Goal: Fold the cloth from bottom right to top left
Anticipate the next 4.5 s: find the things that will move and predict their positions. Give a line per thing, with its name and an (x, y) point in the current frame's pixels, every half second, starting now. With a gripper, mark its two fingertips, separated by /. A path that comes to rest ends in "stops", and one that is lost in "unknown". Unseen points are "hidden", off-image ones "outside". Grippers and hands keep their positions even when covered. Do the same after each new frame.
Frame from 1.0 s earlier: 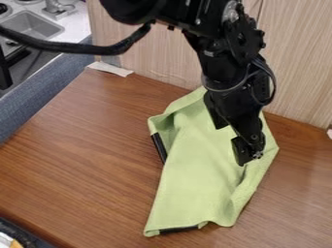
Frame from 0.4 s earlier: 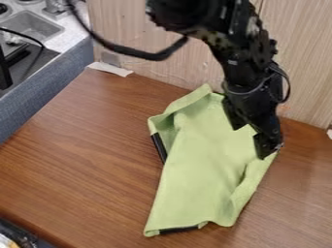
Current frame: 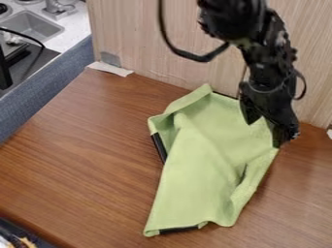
light green cloth: (209, 160) (209, 160) (210, 158) (209, 160) (205, 163) (198, 167) (191, 171) (191, 179) stops
black robot gripper: (251, 123)/(276, 147) (254, 129)/(276, 149) (258, 130)/(270, 142) (258, 132)/(266, 141) (250, 130)/(255, 138) (227, 125)/(233, 132) (205, 120)/(212, 125) (168, 159)/(174, 165) (151, 195)/(157, 200) (150, 198)/(156, 203)

